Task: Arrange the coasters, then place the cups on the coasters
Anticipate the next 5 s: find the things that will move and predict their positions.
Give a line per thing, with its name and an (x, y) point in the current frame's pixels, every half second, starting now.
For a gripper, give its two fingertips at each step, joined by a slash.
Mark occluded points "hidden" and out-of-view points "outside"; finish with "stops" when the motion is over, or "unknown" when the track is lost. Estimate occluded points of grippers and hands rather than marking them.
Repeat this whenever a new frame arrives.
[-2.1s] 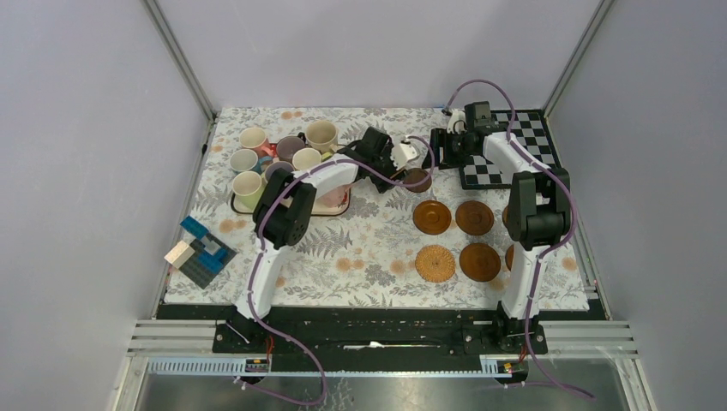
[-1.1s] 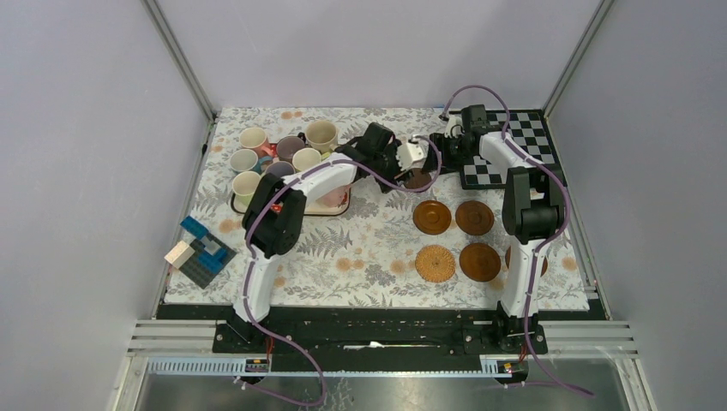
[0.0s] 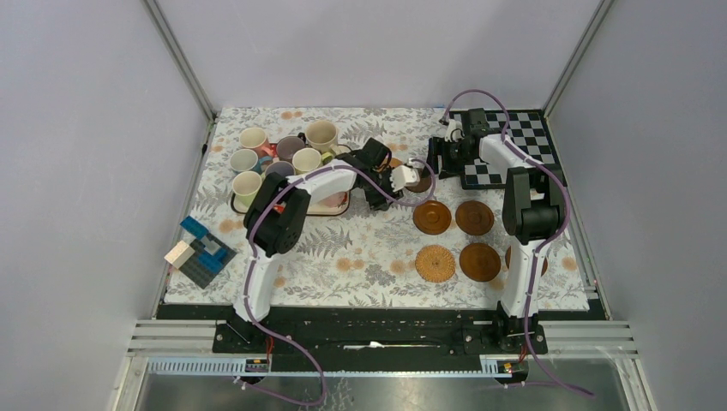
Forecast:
light wooden coaster: (393, 168) hidden (393, 169) (393, 170) hidden hidden (400, 258) (401, 262) (397, 265) stops
robot's left gripper: (385, 198)/(387, 209) (391, 159)/(399, 181) (390, 165)/(400, 185) (386, 186)/(390, 202) (389, 215)/(390, 231) (395, 249)/(393, 267) (398, 271)/(395, 288) (397, 276)/(394, 293) (386, 269)/(385, 286) (378, 227)/(381, 254) (356, 176)/(371, 205)
robot's right gripper: (423, 176)/(439, 177) (422, 176)/(439, 177) (423, 179)/(441, 180) (424, 179)/(441, 180) (424, 179)/(441, 180) (425, 185)/(441, 186) (426, 190)/(442, 191) (425, 192)/(441, 193) (423, 185)/(439, 186) (415, 182)/(430, 180) (419, 181)/(434, 179)

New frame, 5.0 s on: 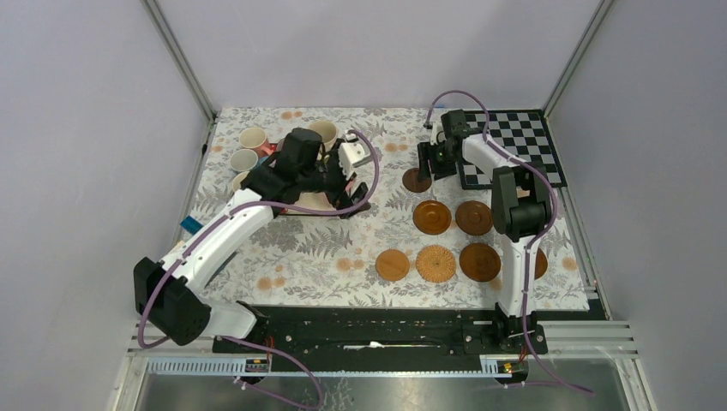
dark brown coaster: (417, 179) (417, 179) (393, 187) (387, 199) (385, 209) (385, 218) (385, 219) (386, 220) (386, 221) (386, 221) hidden
robot's left gripper: (357, 177)/(371, 206) (340, 164)/(363, 187) (322, 149)/(349, 165) (301, 142)/(330, 152) (299, 141)/(328, 150) (294, 140)/(323, 148) (295, 142)/(323, 151) (296, 142)/(324, 151) (340, 199)/(351, 230) (390, 252)/(385, 282) (409, 259)/(401, 287)
robot's right gripper: (419, 180)/(434, 178) (419, 179)/(430, 176) (400, 187)/(407, 183) (395, 201)/(400, 196) (396, 215)/(401, 209) (395, 219)/(400, 212) (395, 220)/(400, 213) (394, 224)/(401, 214) (387, 208)/(398, 194) (421, 189)/(437, 182) (430, 198)/(446, 193)

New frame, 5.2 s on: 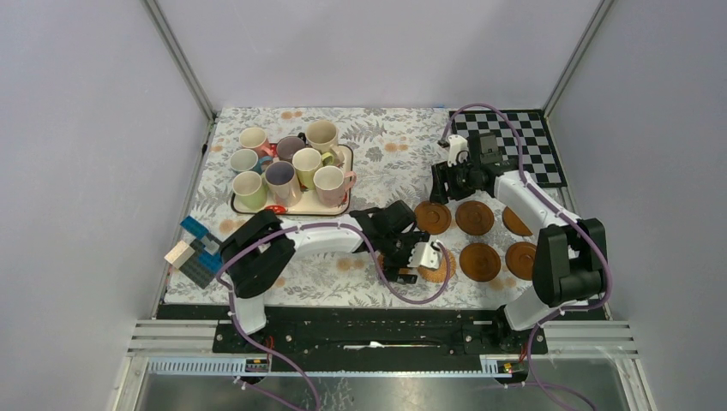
robot's left gripper: (414, 257)/(406, 283) (411, 261)/(403, 285) (408, 260)/(400, 283) (408, 259)/(399, 281) (409, 252)/(398, 280) (405, 201)/(408, 234) (331, 133)/(357, 149) (289, 157)/(312, 168) (277, 210)/(286, 224) (282, 203)/(288, 219) (287, 208)/(292, 221)
robot's right gripper: (431, 199)/(447, 194) (431, 200)/(447, 195) (431, 200)/(447, 195) (431, 199)/(446, 193) (430, 196)/(446, 190) (426, 185)/(450, 176) (418, 156)/(441, 145) (409, 172)/(426, 161) (410, 169)/(427, 159) (415, 176)/(433, 165) (418, 179)/(437, 168)

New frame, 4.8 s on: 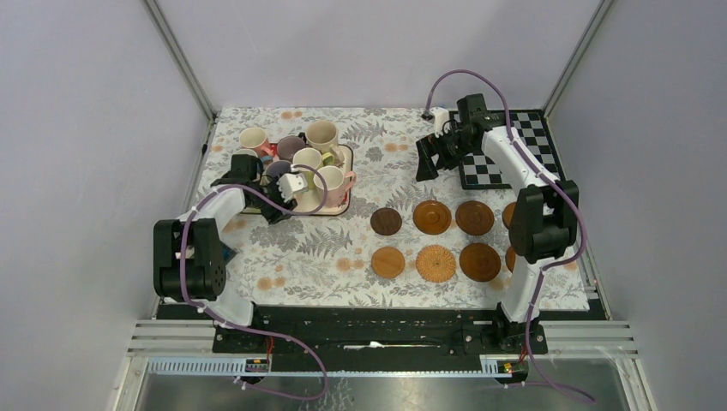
cream serving tray: (292, 179) (292, 179) (292, 179) (292, 184) (292, 192) (293, 203) (293, 208) stops
tall cream patterned mug: (323, 139) (323, 139) (323, 139) (323, 142) (323, 149) (324, 161) (324, 166) stops
coral mug with cream inside: (256, 143) (256, 143) (256, 143) (255, 147) (254, 155) (253, 165) (252, 170) stops
purple mug with black handle: (291, 150) (291, 150) (291, 150) (291, 154) (291, 161) (292, 172) (292, 177) stops
blue mug with white inside: (247, 163) (247, 163) (247, 163) (245, 168) (245, 177) (244, 189) (243, 194) stops
light green mug: hidden hidden hidden (249, 193) (248, 202) (248, 215) (248, 220) stops
tall mug with lavender inside: (283, 182) (283, 182) (283, 182) (283, 186) (283, 193) (283, 204) (283, 209) stops
yellow-green mug: (308, 166) (308, 166) (308, 166) (308, 170) (309, 179) (309, 190) (309, 195) stops
pale pink mug: (331, 185) (331, 185) (331, 185) (331, 189) (333, 197) (334, 209) (333, 215) stops
robot's left gripper: (286, 203)/(291, 216) (289, 212)/(292, 225) (294, 215)/(295, 219) (294, 219)/(295, 222) (299, 232)/(299, 235) (296, 244)/(296, 246) (295, 249)/(295, 251) (291, 261)/(291, 268) (292, 251)/(292, 254) (288, 243)/(289, 245) (292, 242)/(292, 244)

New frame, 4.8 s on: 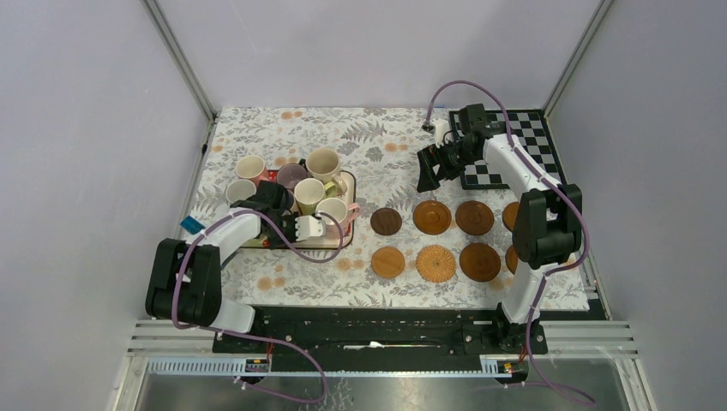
robot's left gripper: (290, 241)/(290, 244) (294, 242)/(294, 245) (296, 243)/(296, 245) (300, 241)/(300, 247) (293, 260)/(293, 271) (290, 185)/(309, 204) (261, 161)/(291, 165) (259, 162)/(290, 165) stops
robot's right gripper: (418, 190)/(436, 179) (418, 190)/(436, 179) (418, 188)/(436, 177) (418, 184)/(435, 172) (412, 180)/(428, 169) (384, 192)/(394, 173) (345, 188)/(360, 168) (338, 183)/(351, 167) (344, 177)/(351, 168) (344, 183)/(350, 174) (346, 192)/(350, 185)

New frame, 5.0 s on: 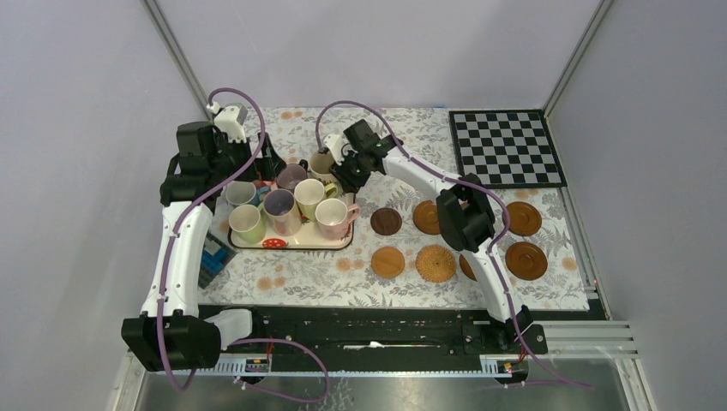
tall cream patterned mug: (324, 168) (324, 168) (324, 168) (325, 169) (327, 170) (339, 161) (398, 145) (490, 155) (525, 173) (537, 188) (528, 198)
robot's left gripper: (254, 162)/(285, 163) (253, 161)/(284, 162) (253, 161)/(284, 161) (252, 161)/(283, 161) (253, 159)/(284, 159) (253, 155)/(284, 155) (264, 151)/(292, 153) (278, 153)/(303, 157) (296, 152)/(319, 157) stops
robot's right gripper: (345, 191)/(350, 183) (344, 194)/(350, 182) (341, 185)/(346, 176) (341, 182)/(343, 178) (343, 185)/(346, 180) (348, 180)/(351, 176) (398, 144)/(403, 141) (489, 172)/(495, 171) (519, 195)/(525, 195) (540, 199)/(547, 199) (531, 211)/(537, 211)

